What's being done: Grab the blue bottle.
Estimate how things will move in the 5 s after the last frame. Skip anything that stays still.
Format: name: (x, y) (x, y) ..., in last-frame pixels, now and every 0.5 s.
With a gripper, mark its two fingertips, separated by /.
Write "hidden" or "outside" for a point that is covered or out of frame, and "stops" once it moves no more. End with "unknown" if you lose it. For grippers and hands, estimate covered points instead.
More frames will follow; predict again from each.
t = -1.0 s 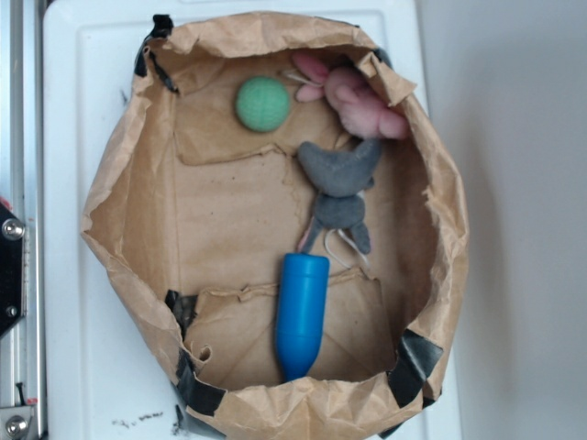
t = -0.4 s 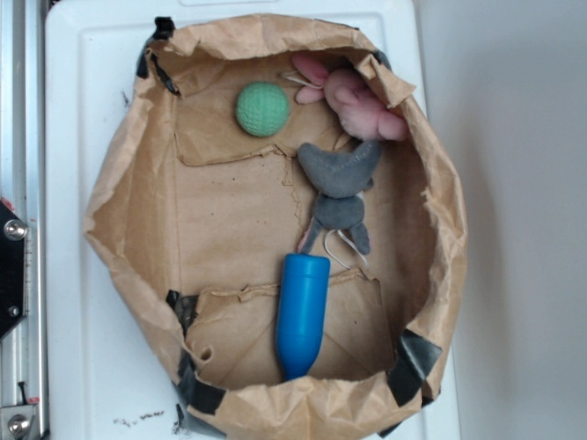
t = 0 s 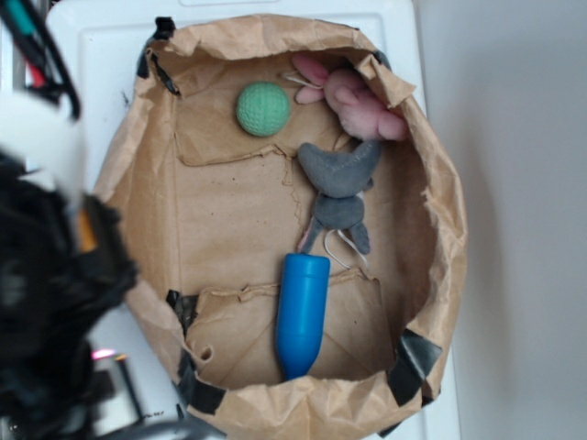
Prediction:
black robot gripper: (41, 252)/(115, 376) (122, 229)/(214, 341) (142, 223)/(240, 332) (155, 228)/(251, 326) (179, 241)/(275, 321) (218, 261)/(302, 323) (268, 284)/(332, 325) (248, 287)/(305, 325) (224, 289)/(278, 323) (208, 253)/(267, 281) (202, 192)/(266, 215)

